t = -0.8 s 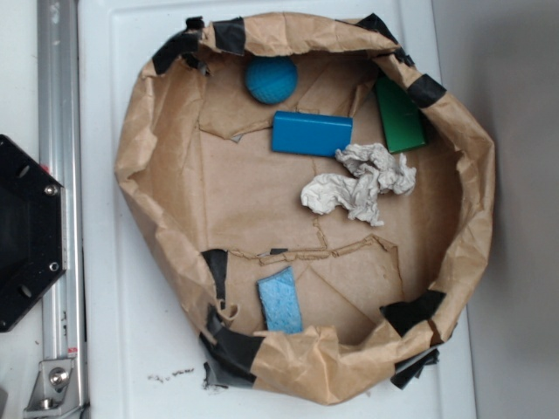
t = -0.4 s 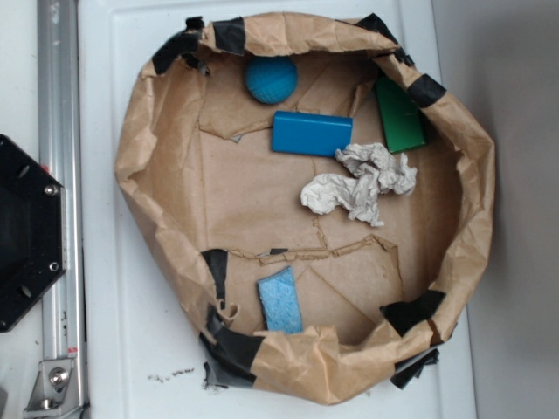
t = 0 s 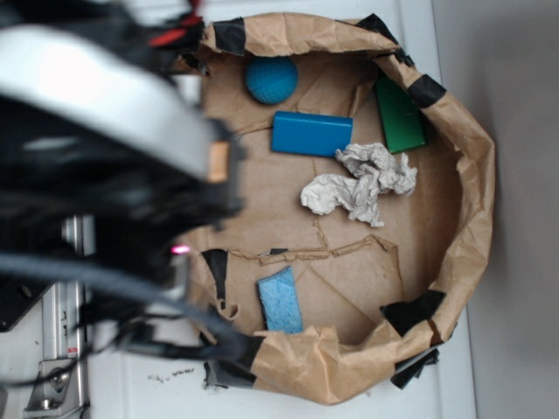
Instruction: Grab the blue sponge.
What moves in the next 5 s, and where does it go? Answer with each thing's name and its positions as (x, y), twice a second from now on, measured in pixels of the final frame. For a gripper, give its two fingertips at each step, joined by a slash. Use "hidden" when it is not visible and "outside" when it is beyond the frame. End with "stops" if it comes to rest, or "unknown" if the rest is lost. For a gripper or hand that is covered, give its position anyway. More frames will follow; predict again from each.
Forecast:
blue sponge: (280, 303) (281, 305) (282, 318) (284, 331) hidden hidden (305, 328) (315, 317) stops
robot gripper: (179, 253)/(185, 96) (330, 225)/(371, 161) (299, 260)/(347, 205) (268, 294)/(324, 249) (262, 312)/(334, 258) (268, 324)/(347, 262) (287, 316)/(342, 269) (291, 293)/(340, 254) (282, 298)/(314, 234) (269, 299)/(306, 229) (253, 288)/(333, 281)

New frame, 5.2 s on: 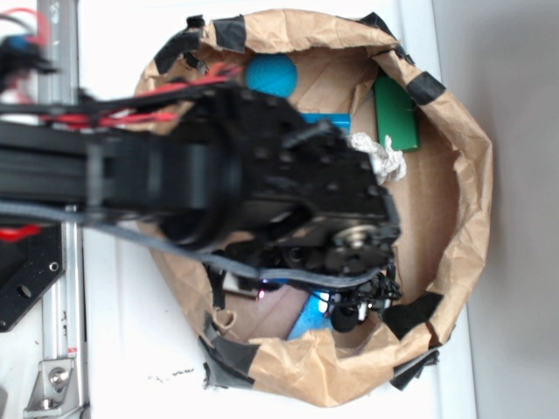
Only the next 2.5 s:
blue sponge: (315, 317) (315, 317) (312, 324) (309, 323) (293, 294) (261, 220)
robot gripper: (249, 284)/(341, 301) (245, 284)/(337, 301) (249, 299)/(336, 319) (272, 309)/(329, 326) (273, 284)/(313, 299) (241, 207)/(284, 223)

